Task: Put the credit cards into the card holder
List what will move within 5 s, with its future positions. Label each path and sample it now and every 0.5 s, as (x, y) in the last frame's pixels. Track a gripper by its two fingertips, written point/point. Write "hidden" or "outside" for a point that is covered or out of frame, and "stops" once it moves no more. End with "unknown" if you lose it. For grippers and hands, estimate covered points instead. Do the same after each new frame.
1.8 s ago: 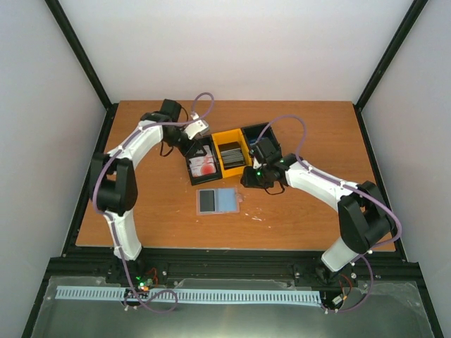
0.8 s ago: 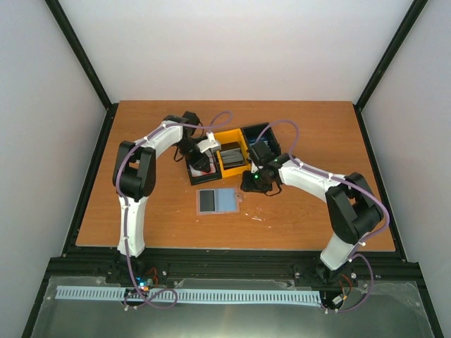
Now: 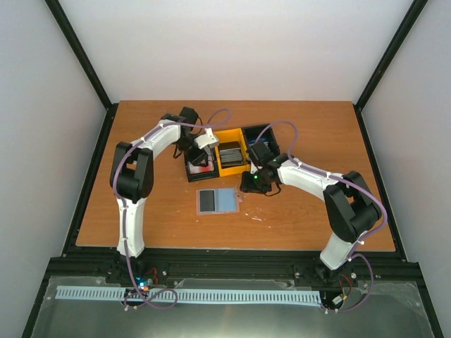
red and white credit card: (201, 163) (201, 163) (202, 164) (202, 164) (202, 162) (201, 148) (199, 132) (199, 137) (197, 141) (196, 143) (197, 154)
robot's left gripper: (202, 160)/(206, 166) (204, 162)/(206, 165) (206, 163)/(207, 166) (207, 167)/(208, 169) (206, 169)/(206, 169) (199, 140)/(199, 140) (198, 120)/(198, 120) (197, 133)/(197, 133) (196, 138)/(195, 136) (196, 141)/(196, 140) (195, 146)/(195, 146)
robot's right gripper: (241, 189)/(250, 190) (241, 189)/(250, 190) (241, 190)/(250, 190) (241, 189)/(249, 190) (241, 189)/(250, 190) (233, 172)/(242, 173) (217, 138)/(226, 141) (208, 134)/(213, 141) (203, 139)/(204, 141) (202, 139)/(202, 139) (215, 145)/(221, 153)

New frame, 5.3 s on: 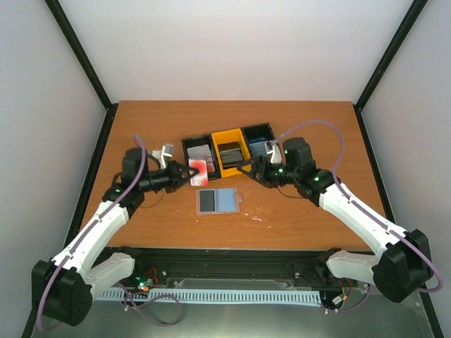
red and white credit card: (199, 173) (205, 186) (211, 200) (213, 198) (213, 201) (216, 199) (217, 199) (218, 198) (220, 198) (220, 201) (219, 202)
robot's left gripper: (198, 171)/(198, 171) (211, 196)/(211, 196) (211, 199)/(211, 199) (213, 197)/(213, 197) (213, 200)/(213, 200) (216, 198)/(216, 198) (215, 198)/(216, 198) (218, 197)/(218, 197) (221, 199)/(221, 198) (222, 202)/(222, 202) (213, 204)/(223, 197)
robot's right gripper: (238, 167)/(248, 173) (243, 187)/(255, 190) (239, 192)/(251, 196) (237, 194)/(249, 199) (236, 195)/(248, 200) (233, 197)/(243, 201) stops

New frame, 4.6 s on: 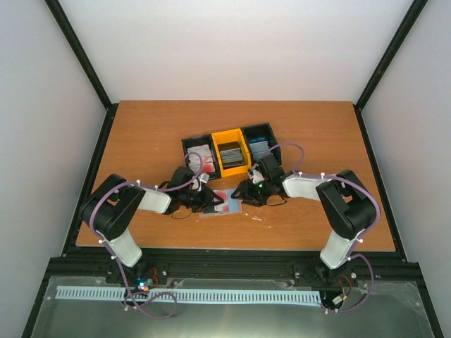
red and white credit card: (221, 201) (218, 203) (222, 201) (224, 201) (224, 201) (222, 200) (223, 200) (226, 200) (226, 199) (227, 198) (230, 197)
robot's left gripper: (221, 203)/(224, 201) (211, 203)/(220, 197) (215, 203)/(222, 199) (218, 202)/(224, 198) (217, 197)/(223, 193) (216, 199)/(223, 194) (215, 201)/(222, 196) (220, 201)/(226, 197) (217, 197)/(224, 193) (221, 197)/(227, 194) (222, 197)/(230, 193)

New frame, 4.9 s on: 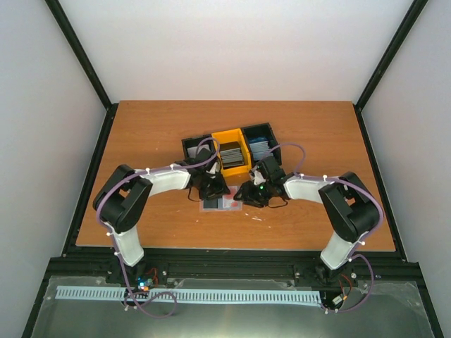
red and white credit card: (230, 197) (229, 197) (228, 197) (228, 197) (222, 197) (215, 197) (215, 196) (219, 196) (221, 196) (225, 196) (229, 196)
card holder with clear sleeves: (221, 199) (220, 199) (220, 199) (220, 199) (219, 198) (218, 197) (220, 197) (224, 197) (227, 197) stops
robot's left gripper: (223, 196)/(230, 193) (209, 186)/(221, 182) (193, 204)/(204, 199) (195, 203)/(204, 200) (197, 204)/(205, 200) (197, 205)/(204, 202) (199, 203)/(205, 201) (201, 202)/(208, 199) (205, 202)/(210, 200) stops
robot's right gripper: (234, 198)/(243, 202) (237, 191)/(244, 192) (231, 200)/(237, 201) (231, 194)/(237, 195) (222, 198)/(228, 199) (211, 194)/(220, 197) (214, 196)/(222, 199) (218, 197)/(227, 200) (216, 197)/(224, 200) (222, 199)/(224, 199) (228, 198)/(231, 199)

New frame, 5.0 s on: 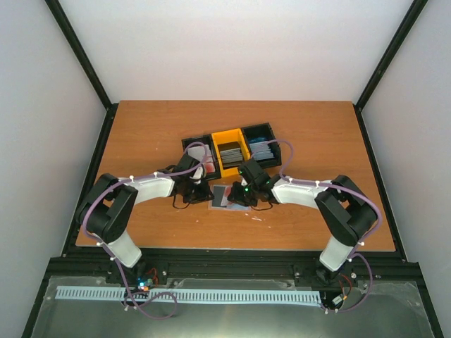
robot's left gripper: (207, 202)/(212, 201) (202, 204)/(209, 202) (211, 199)/(219, 197) (220, 196)/(225, 195) (225, 199)/(229, 198) (229, 200)/(233, 198) (232, 199)/(235, 198) (223, 194)/(227, 193) (201, 184)/(206, 182) (195, 178)/(205, 175) (209, 148)/(216, 152)
robot's right gripper: (228, 198)/(232, 199) (230, 199)/(233, 200) (229, 198)/(235, 201) (228, 197)/(235, 201) (228, 197)/(235, 200) (228, 195)/(236, 199) (230, 195)/(238, 198) (230, 192)/(238, 196) (215, 189)/(223, 192) (224, 180)/(233, 183) (250, 176)/(261, 179)

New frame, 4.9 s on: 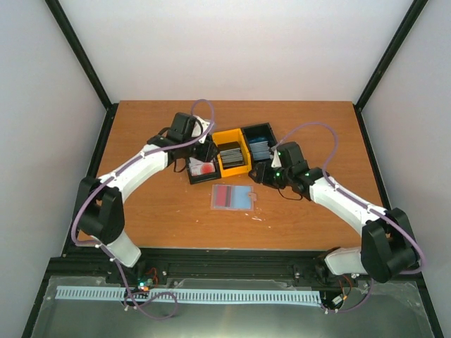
robot's left gripper: (210, 148)/(218, 151) (204, 155)/(207, 157) (202, 159)/(209, 162) (204, 162)/(208, 165) (205, 164)/(207, 165) (205, 164)/(208, 166) (203, 164)/(208, 168) (203, 164)/(209, 168) (205, 165)/(208, 168) (209, 168)/(212, 170) (212, 170)/(215, 172)
robot's right gripper: (250, 173)/(260, 177) (256, 168)/(266, 171) (258, 169)/(269, 172) (258, 169)/(269, 172) (258, 171)/(268, 173) (257, 171)/(267, 174) (257, 171)/(267, 174) (257, 172)/(267, 175) (257, 173)/(267, 176) stops

